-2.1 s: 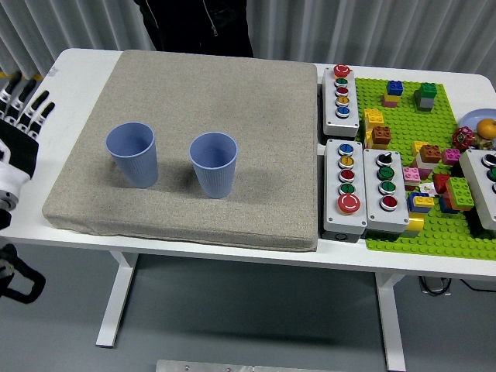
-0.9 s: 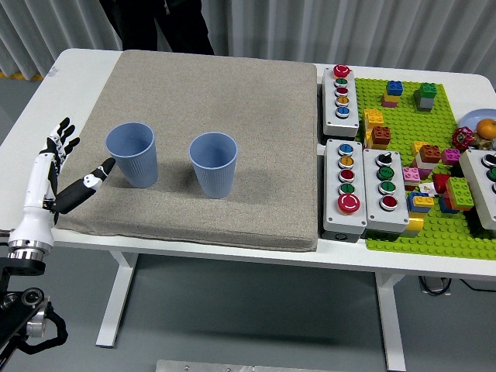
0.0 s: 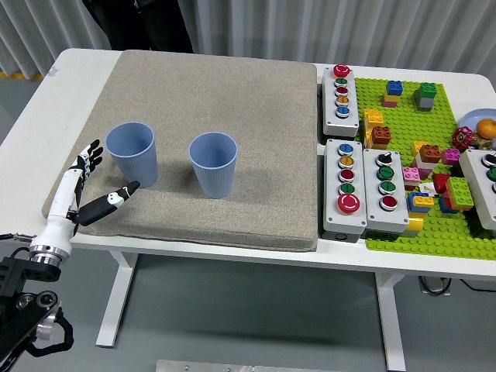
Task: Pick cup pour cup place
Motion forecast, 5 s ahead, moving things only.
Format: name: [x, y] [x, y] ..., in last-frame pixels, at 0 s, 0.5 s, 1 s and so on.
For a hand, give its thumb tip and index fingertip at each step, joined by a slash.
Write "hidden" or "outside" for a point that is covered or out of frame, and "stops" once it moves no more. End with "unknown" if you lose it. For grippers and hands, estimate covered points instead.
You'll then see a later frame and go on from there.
blue plastic cup: [134, 153] [134, 153] [134, 153] [134, 153] [134, 153] [134, 154] [136, 155] [136, 155] [138, 156] [139, 154] [142, 145]
white and black robot hand: [138, 184]/[98, 142] [146, 175]/[105, 135] [152, 161]/[112, 123] [155, 161]/[115, 123] [158, 160]/[118, 123] [159, 159]/[119, 123] [158, 157]/[120, 124] [158, 156]/[125, 129] [159, 156]/[128, 131] [161, 156]/[130, 130] [167, 150]/[134, 120]

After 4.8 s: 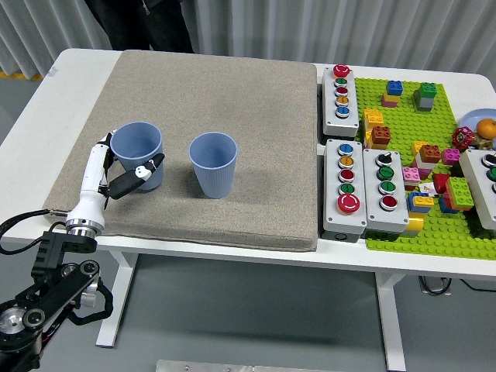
blue plastic cup: [139, 153] [146, 130] [154, 100] [167, 99] [177, 106] [179, 109] [181, 115] stops
white and black robot hand: [163, 156]/[131, 129] [172, 141]/[140, 104] [181, 123]/[157, 71] [192, 128]/[177, 70] [198, 137]/[191, 77] [200, 139]/[195, 81] [198, 145]/[198, 88] [195, 147]/[196, 91] [193, 146]/[195, 91] [193, 145]/[196, 91] [194, 144]/[199, 90]

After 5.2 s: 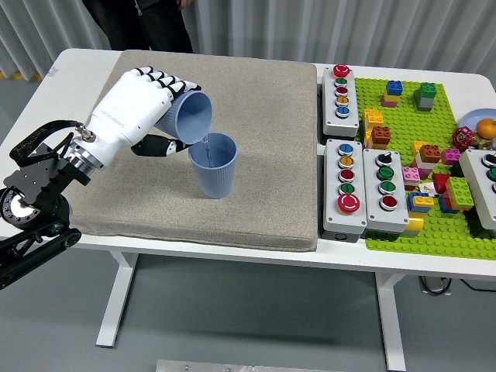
blue plastic cup: [181, 115] [181, 114] [183, 112] [185, 111] [186, 110] [187, 109] [187, 108] [184, 102] [164, 83] [131, 78] [134, 127]
white and black robot hand: [195, 142]/[200, 88] [195, 141]/[200, 88] [195, 139]/[201, 84] [196, 138]/[204, 84] [196, 137]/[206, 83] [197, 136]/[207, 83] [197, 135]/[208, 81] [196, 130]/[203, 75] [187, 113]/[177, 53] [160, 91]/[121, 53] [159, 128]/[126, 103]

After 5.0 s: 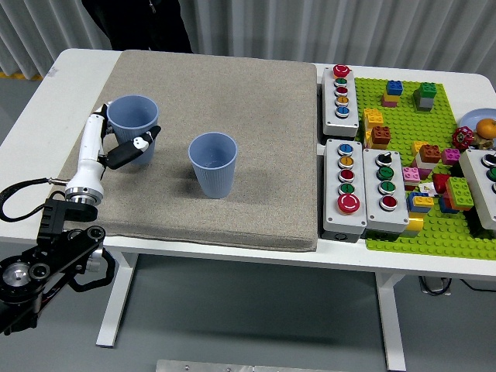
blue plastic cup: [134, 127] [138, 145] [131, 145] [130, 144] [126, 142] stops
white and black robot hand: [159, 128]/[126, 103] [162, 144]/[129, 120] [154, 144]/[122, 121] [154, 144]/[120, 120] [150, 142]/[112, 114] [146, 143]/[105, 112] [134, 136]/[94, 108] [104, 119]/[73, 98] [33, 91]/[43, 89] [7, 102]/[24, 97] [1, 97]/[9, 87]

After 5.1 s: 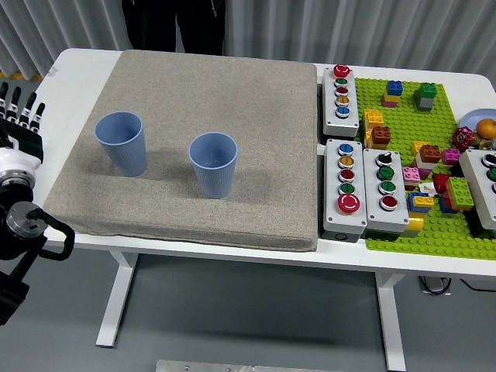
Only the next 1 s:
white and black robot hand: [0, 96]/[5, 84] [0, 50]/[0, 33] [0, 45]/[0, 27]

